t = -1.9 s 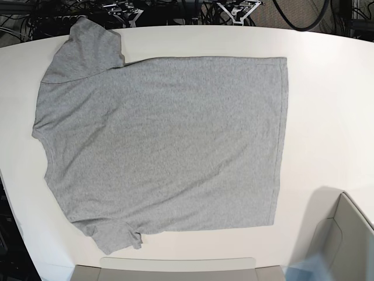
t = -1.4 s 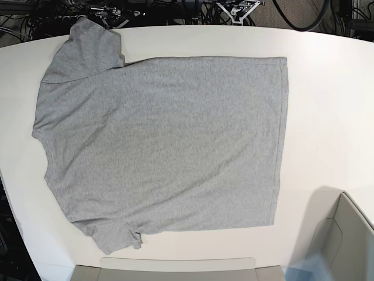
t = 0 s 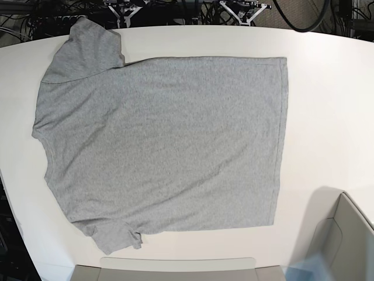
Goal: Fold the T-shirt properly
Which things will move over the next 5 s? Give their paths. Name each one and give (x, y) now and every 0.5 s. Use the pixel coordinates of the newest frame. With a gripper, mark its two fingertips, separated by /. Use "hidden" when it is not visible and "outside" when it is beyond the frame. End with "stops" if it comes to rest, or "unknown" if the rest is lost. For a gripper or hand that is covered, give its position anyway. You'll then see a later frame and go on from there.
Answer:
robot's left gripper: (235, 16)/(235, 16) (241, 11)/(241, 11) (267, 1)/(267, 1) (303, 22)/(303, 22) (317, 68)/(317, 68) (293, 93)/(292, 93) (285, 91)/(276, 91) (284, 90)/(275, 89) (295, 82)/(287, 84) (290, 70)/(282, 73) (273, 67)/(265, 69)
robot's right gripper: (131, 10)/(131, 10) outside outside (80, 5)/(80, 5) (53, 52)/(53, 52) (57, 62)/(52, 62) (54, 52)/(47, 48) (66, 58)/(58, 55) (70, 60)/(63, 57) (70, 61)/(63, 57) (80, 63)/(73, 61)

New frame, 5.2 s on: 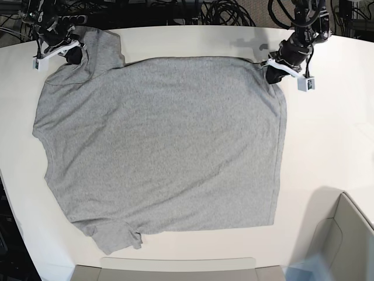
grey T-shirt: (158, 142) (163, 135) (166, 139) (170, 144) (171, 149) (172, 156) (173, 160) stops
robot's left gripper: (265, 70)/(264, 70) (284, 65)/(283, 65) (299, 67)/(298, 67) (301, 97)/(300, 97) (300, 112)/(299, 112) (300, 128)/(299, 128) (300, 139)/(299, 139) (298, 139)/(298, 140) (305, 146)/(301, 148) (302, 114)/(298, 116) (301, 110)/(296, 112)
robot's right gripper: (78, 61)/(77, 61) (61, 58)/(61, 58) (55, 64)/(55, 64) (54, 92)/(54, 92) (67, 117)/(66, 117) (67, 142)/(66, 142) (75, 156)/(74, 156) (84, 169)/(83, 169) (70, 161)/(57, 161) (59, 115)/(48, 113) (59, 117)/(48, 114)

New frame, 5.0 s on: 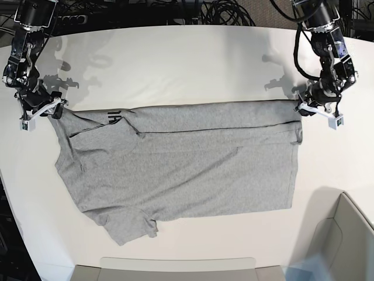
grey T-shirt: (174, 162) (174, 162) (177, 157) (182, 136) (187, 119) (191, 114) (192, 113) (192, 111) (193, 107) stops
robot's left gripper: (301, 110)/(296, 112) (294, 112)/(288, 114) (290, 106)/(289, 107) (305, 82)/(305, 82) (319, 58)/(318, 58) (322, 59)/(317, 60) (337, 72)/(332, 73) (337, 84)/(332, 85) (339, 92)/(334, 93) (339, 95)/(334, 97) (339, 99)/(334, 100)
robot's right gripper: (59, 117)/(48, 114) (63, 116)/(53, 115) (58, 110)/(56, 109) (60, 83)/(57, 83) (67, 56)/(64, 56) (76, 53)/(66, 54) (60, 110)/(48, 112) (104, 162)/(93, 164) (102, 121)/(91, 123) (95, 174)/(84, 174) (109, 172)/(99, 173)

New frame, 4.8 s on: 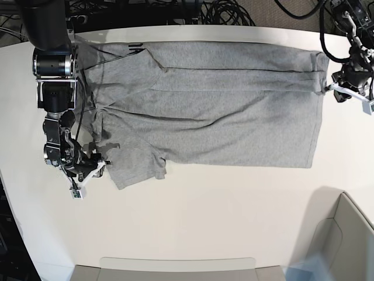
robot's left gripper: (339, 96)/(334, 97) (339, 104)/(334, 105) (328, 157)/(320, 161) (312, 159)/(304, 161) (304, 156)/(295, 157) (301, 160)/(300, 161) (307, 163)/(307, 163) (307, 162)/(306, 162) (306, 161)/(305, 162) (306, 161)/(305, 162) (306, 170)/(305, 170)
robot's right gripper: (99, 173)/(89, 173) (123, 169)/(113, 170) (124, 167)/(114, 169) (124, 166)/(114, 168) (126, 166)/(115, 167) (122, 169)/(122, 169) (116, 182)/(116, 182) (123, 178)/(111, 181) (131, 175)/(119, 177) (134, 175)/(133, 175) (129, 187)/(128, 187)

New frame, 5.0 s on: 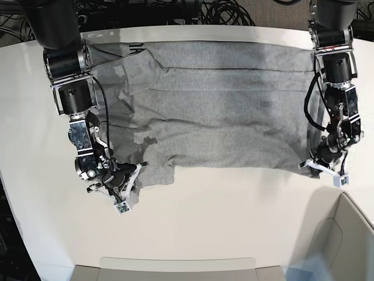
grey T-shirt: (198, 108) (198, 107) (197, 103) (195, 100) (195, 90) (194, 83) (192, 82) (190, 81) stops
robot's left gripper: (306, 170)/(305, 170) (304, 164)/(303, 164) (312, 152)/(311, 152) (320, 140)/(319, 140) (317, 123)/(316, 123) (324, 101)/(323, 102) (321, 89)/(320, 89) (320, 81)/(317, 81) (324, 81)/(317, 81) (316, 80)/(308, 79) (301, 78)/(300, 78)
robot's right gripper: (129, 187)/(128, 187) (123, 177)/(122, 178) (115, 173)/(114, 173) (101, 161)/(100, 162) (94, 139)/(93, 139) (89, 122)/(88, 122) (85, 98)/(84, 98) (90, 88)/(80, 91) (90, 87)/(80, 90) stops

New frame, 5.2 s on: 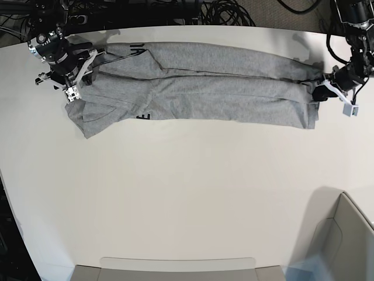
grey T-shirt: (189, 84) (197, 84) (205, 84) (208, 84) (207, 84) (207, 84) (207, 84) (206, 84) (206, 86) (215, 86) (217, 87)
robot's left gripper: (306, 83)/(305, 83) (327, 87)/(325, 87) (342, 94)/(340, 94) (336, 88)/(330, 88) (340, 92)/(334, 94) (338, 93)/(329, 93) (341, 84)/(333, 85) (330, 83)/(322, 82) (326, 89)/(325, 89) (347, 95)/(346, 96) (339, 100)/(337, 99)

